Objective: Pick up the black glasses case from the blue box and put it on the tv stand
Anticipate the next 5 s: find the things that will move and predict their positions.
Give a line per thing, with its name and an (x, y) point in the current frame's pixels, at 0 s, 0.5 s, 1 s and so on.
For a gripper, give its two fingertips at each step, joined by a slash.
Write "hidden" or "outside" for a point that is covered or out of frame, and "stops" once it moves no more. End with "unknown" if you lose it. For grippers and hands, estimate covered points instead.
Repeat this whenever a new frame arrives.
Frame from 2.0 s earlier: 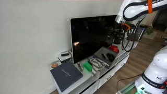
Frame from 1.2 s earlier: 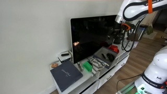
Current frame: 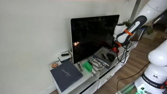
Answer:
black glasses case: (110, 57) (110, 57) (110, 57) (110, 57) (110, 57) (110, 57) (110, 55) (111, 54) (111, 50) (120, 45) (126, 44)
gripper: (116, 50)/(110, 51) (117, 51)/(111, 53) (116, 51)/(111, 53) (115, 53)/(110, 54) (112, 55)/(107, 56) (110, 55)/(106, 56) (109, 56)/(108, 56) (108, 54)/(108, 54) (107, 49)/(107, 49) (115, 44)/(115, 44) (124, 42)/(123, 42)

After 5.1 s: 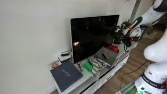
black glasses case: (128, 43) (128, 43) (125, 44) (123, 45) (121, 45) (120, 46) (118, 46) stops
gripper: (124, 42)/(123, 42) (125, 41)/(124, 41) (120, 43)/(119, 43) (119, 45)/(119, 45) (119, 45)/(118, 45) (117, 45)/(116, 46) (118, 44)/(115, 45) (122, 41)/(118, 43) (123, 37)/(119, 38) (123, 36)/(119, 37) (123, 36)/(120, 37)

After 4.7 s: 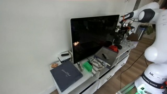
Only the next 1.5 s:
gripper: (124, 36)/(120, 37) (124, 37)/(120, 38) (124, 40)/(121, 40) (124, 43)/(121, 43)

